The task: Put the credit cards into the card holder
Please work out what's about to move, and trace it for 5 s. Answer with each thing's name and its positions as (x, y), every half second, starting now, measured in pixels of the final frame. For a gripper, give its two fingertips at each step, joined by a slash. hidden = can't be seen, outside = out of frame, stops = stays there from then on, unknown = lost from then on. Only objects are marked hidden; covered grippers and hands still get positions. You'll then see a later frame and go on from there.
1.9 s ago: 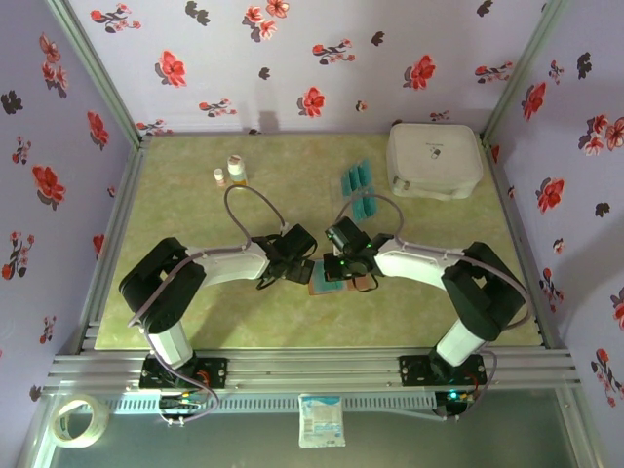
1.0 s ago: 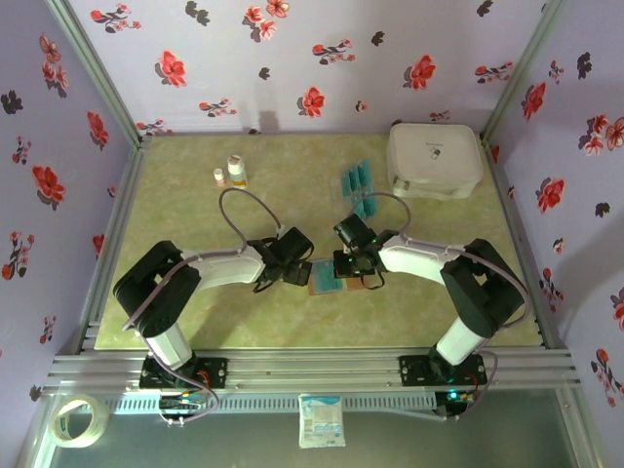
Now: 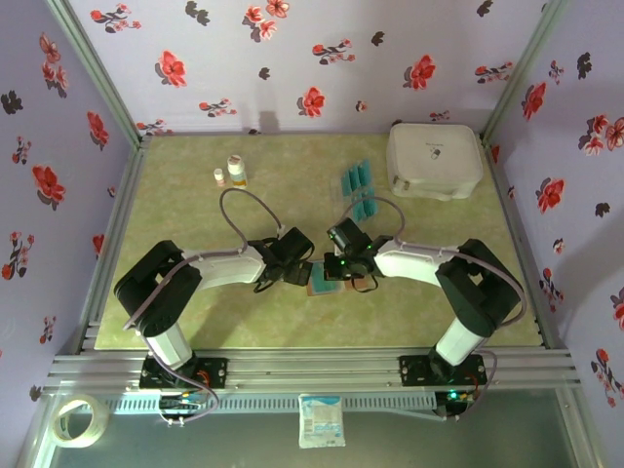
brown leather card holder: (337, 276) (336, 275) (336, 275) (333, 275) (325, 276) (322, 275) (321, 275) (327, 278) (331, 280) (331, 278) (331, 274)
teal credit card: (325, 277) (324, 276) (324, 276) (322, 276) (312, 278) (309, 277) (310, 277) (325, 280) (333, 281) stops
robot's left gripper: (270, 262)/(302, 270) (262, 259)/(295, 267) (268, 260)/(300, 265) (285, 265)/(315, 268) (287, 263)/(317, 266) (287, 263)/(316, 266) (304, 251)/(333, 252) (321, 254)/(349, 254) stops
robot's right gripper: (328, 272)/(328, 272) (336, 260)/(347, 261) (368, 259)/(388, 261) (373, 266)/(373, 266) (362, 269)/(362, 269) (357, 269)/(357, 269) (353, 269)/(353, 269) (360, 264)/(372, 268) (365, 273)/(379, 278) (359, 291)/(365, 292) (351, 270)/(351, 270)

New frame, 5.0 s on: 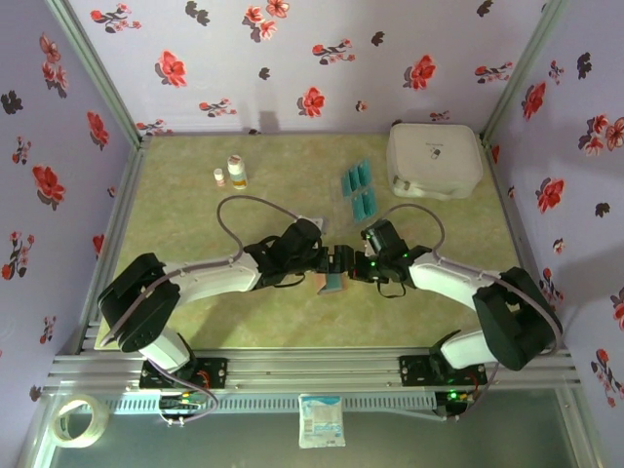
robot's left gripper: (322, 256)/(351, 256) (323, 259)/(353, 259) (320, 264)/(351, 263) (315, 265)/(347, 265) (310, 265)/(343, 264) (309, 252)/(342, 251) (300, 240)/(333, 235) (276, 222)/(309, 216) (267, 236)/(300, 237) (274, 241)/(306, 245) (280, 246)/(311, 252)
robot's right gripper: (351, 270)/(351, 270) (356, 273)/(363, 274) (365, 280)/(365, 280) (352, 281)/(352, 281) (349, 280)/(349, 280) (352, 278)/(352, 278) (330, 279)/(330, 279) (325, 282)/(325, 282) stops

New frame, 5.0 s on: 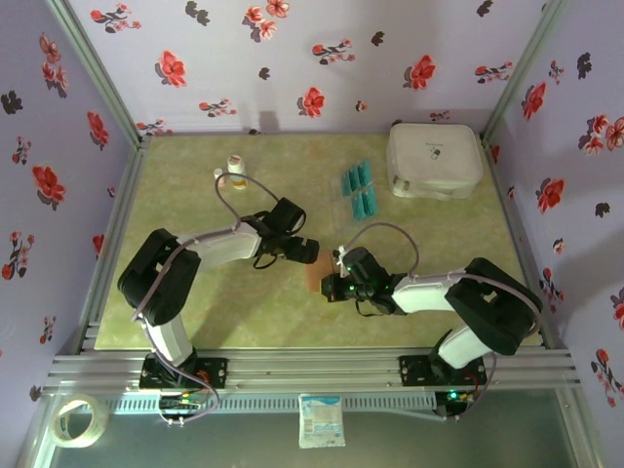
robot's right gripper: (322, 286)/(322, 286) (320, 284)/(321, 283) (335, 250)/(350, 250) (343, 262)/(352, 261) (342, 263)/(349, 262) (345, 262)/(345, 262) (330, 258)/(330, 258) (323, 263)/(323, 263) stops

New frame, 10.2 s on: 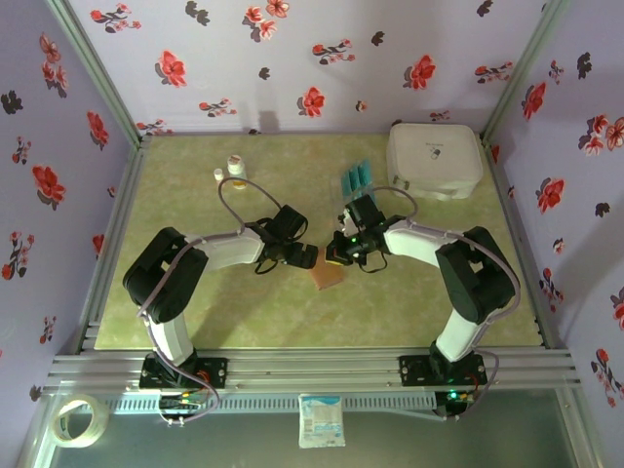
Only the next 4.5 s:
robot's left gripper: (278, 250)/(309, 257) (278, 250)/(309, 257) (278, 250)/(309, 257) (278, 250)/(309, 257) (278, 250)/(309, 257) (278, 249)/(309, 256) (263, 219)/(295, 223) (215, 207)/(252, 208) (154, 222)/(192, 215) (168, 225)/(202, 221)
robot's right gripper: (327, 259)/(327, 259) (326, 260)/(326, 260) (325, 265)/(325, 265) (324, 265)/(324, 265) (325, 266)/(325, 266) (322, 261)/(328, 264) (315, 229)/(340, 239) (375, 221)/(408, 229) (440, 221)/(475, 237) (429, 219)/(463, 229)

